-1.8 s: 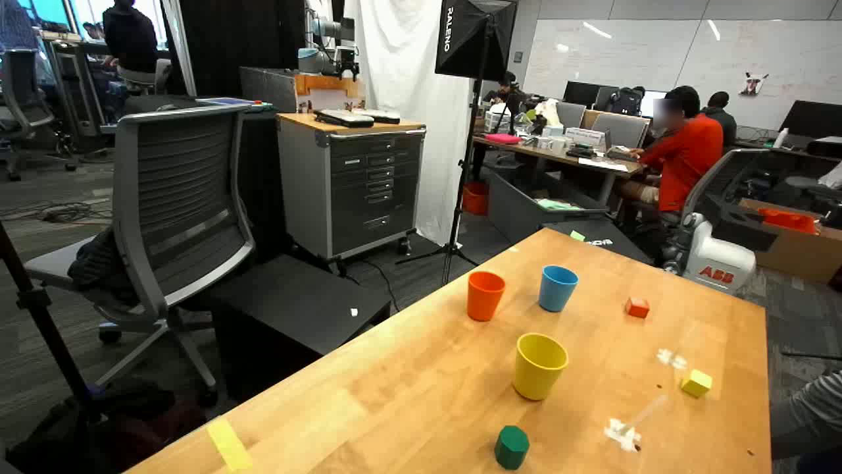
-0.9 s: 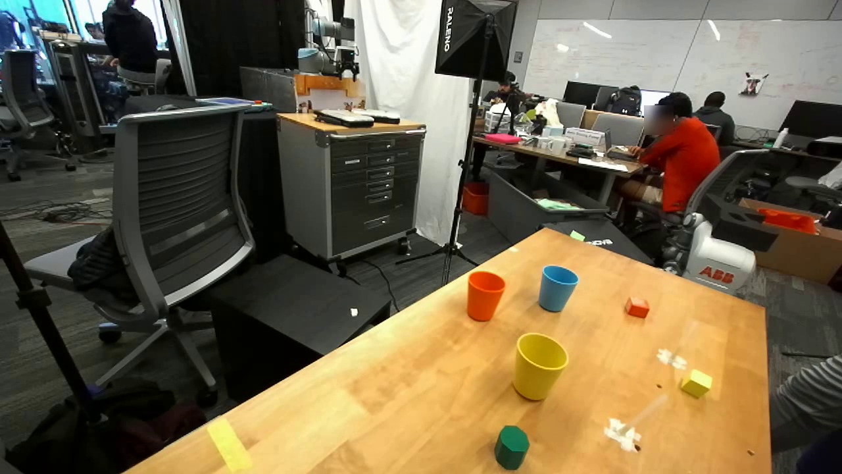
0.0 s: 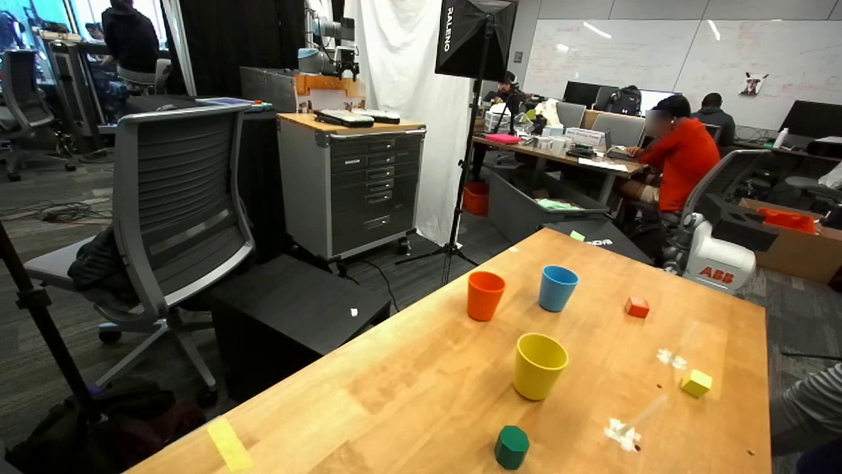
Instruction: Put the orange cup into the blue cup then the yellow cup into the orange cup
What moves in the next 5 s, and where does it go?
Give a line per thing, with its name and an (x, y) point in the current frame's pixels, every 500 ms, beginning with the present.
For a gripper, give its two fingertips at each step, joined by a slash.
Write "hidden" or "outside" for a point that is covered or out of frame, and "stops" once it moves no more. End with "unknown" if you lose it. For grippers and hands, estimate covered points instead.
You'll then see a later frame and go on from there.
gripper: outside outside outside outside outside outside/(826, 192) (771, 170)/(733, 174) (671, 146)/(629, 150) (620, 168)/(579, 174) (608, 180)/(566, 189) (607, 181)/(566, 190)

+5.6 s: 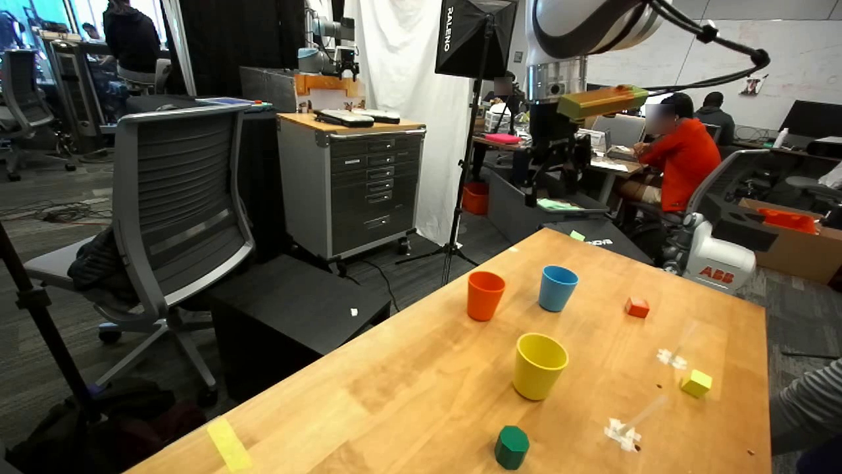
orange cup: (484, 296) (484, 296) (484, 296) (484, 296) (484, 296) (484, 296) (484, 296) (483, 294) (486, 282) (497, 239) (534, 217)
gripper: (571, 194)/(535, 206) (550, 224)/(516, 240) (523, 255)/(491, 276) (506, 274)/(475, 297) (503, 269)/(473, 290) (498, 280)/(469, 303) (486, 300)/(464, 322) (480, 307)/(473, 314) (479, 298)/(478, 299) (483, 247)/(482, 248) (530, 223)/(528, 224)

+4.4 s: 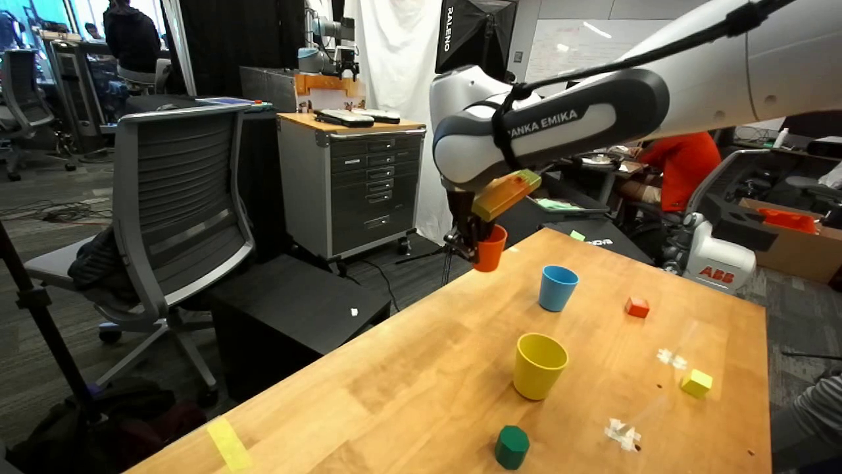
orange cup: (488, 248) (529, 211) (552, 242) (575, 264) (592, 264) (595, 251) (587, 241) (581, 241) (572, 248) (565, 257) (562, 269)
gripper: (479, 259)/(477, 260) (521, 220)/(519, 221) (545, 251)/(544, 251) (564, 280)/(563, 281) (582, 275)/(581, 276) (583, 264)/(581, 265) (574, 250)/(573, 251) (568, 247)/(567, 248) (561, 259)/(560, 260) (554, 268)/(552, 269) (553, 268)/(550, 269)

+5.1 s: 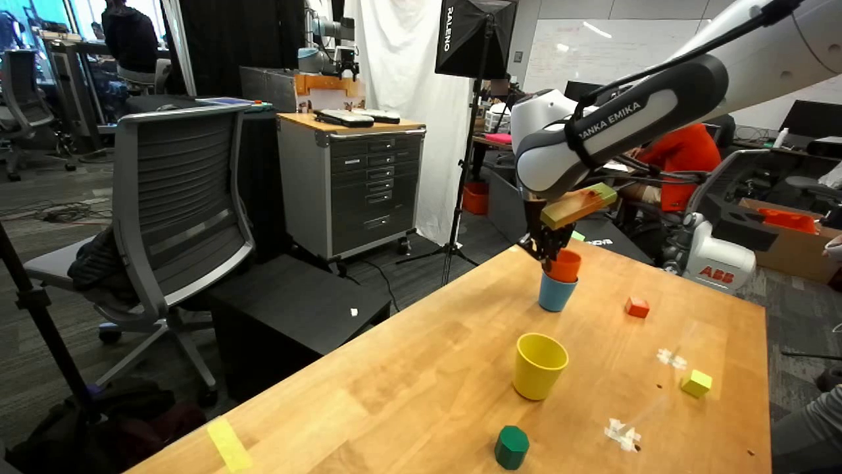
gripper: (554, 267)/(549, 269) (563, 258)/(538, 270) (548, 244)/(515, 260) (525, 247)/(493, 266) (529, 272)/(502, 301) (533, 287)/(514, 325) (544, 274)/(525, 312) (566, 281)/(553, 323) (570, 280)/(562, 323) (561, 303)/(560, 346) (563, 297)/(563, 337)

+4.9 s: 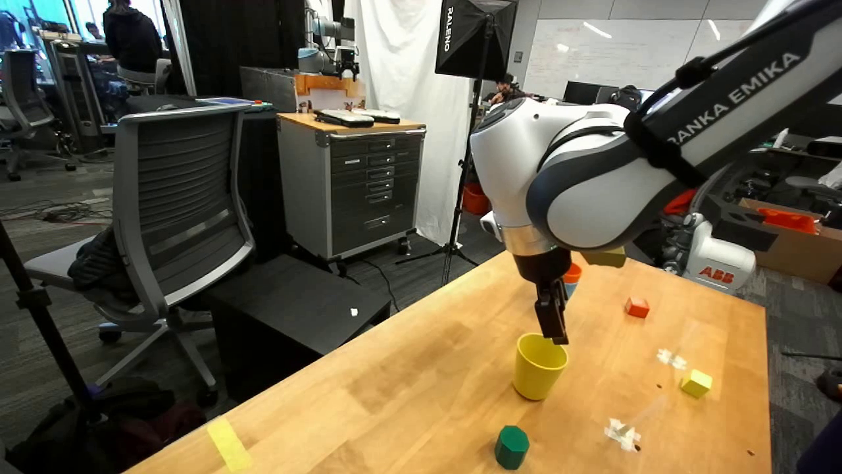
yellow cup: (539, 366) (539, 366) (539, 366) (540, 361) (541, 355) (544, 343) (546, 330) stops
gripper: (561, 299)/(562, 340) (564, 301)/(565, 340) (555, 320)/(555, 358) (546, 331)/(545, 355) (544, 339)/(544, 343) (542, 326)/(542, 330) (550, 266)/(549, 268) (558, 242)/(556, 245) (554, 233)/(543, 250) (556, 249)/(543, 276) (566, 286)/(557, 317)

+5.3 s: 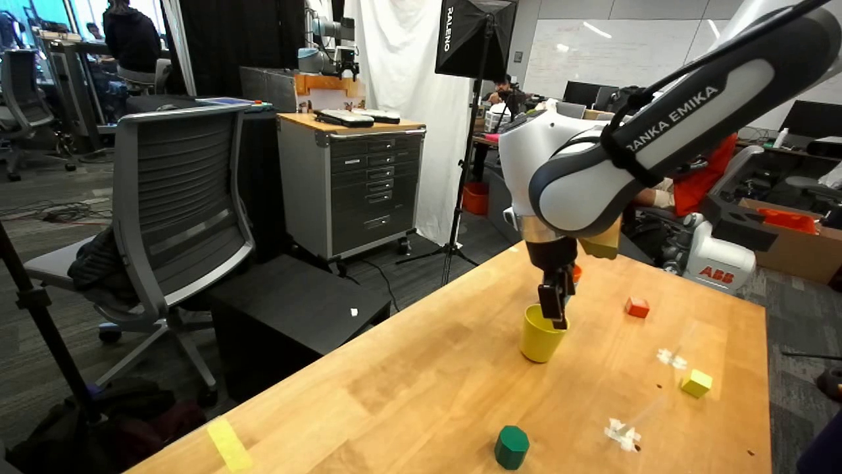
yellow cup: (543, 333) (543, 334) (542, 334) (542, 334) (542, 336) (549, 328) (549, 325) (544, 319) (544, 311) (549, 314) (553, 316)
gripper: (570, 294)/(562, 326) (571, 295)/(563, 327) (565, 285)/(556, 315) (565, 291)/(556, 322) (558, 309)/(551, 333) (554, 320)/(552, 325) (554, 317)/(553, 320) (551, 307)/(550, 310) (544, 266)/(543, 268) (554, 262)/(553, 264) (557, 256)/(551, 268)

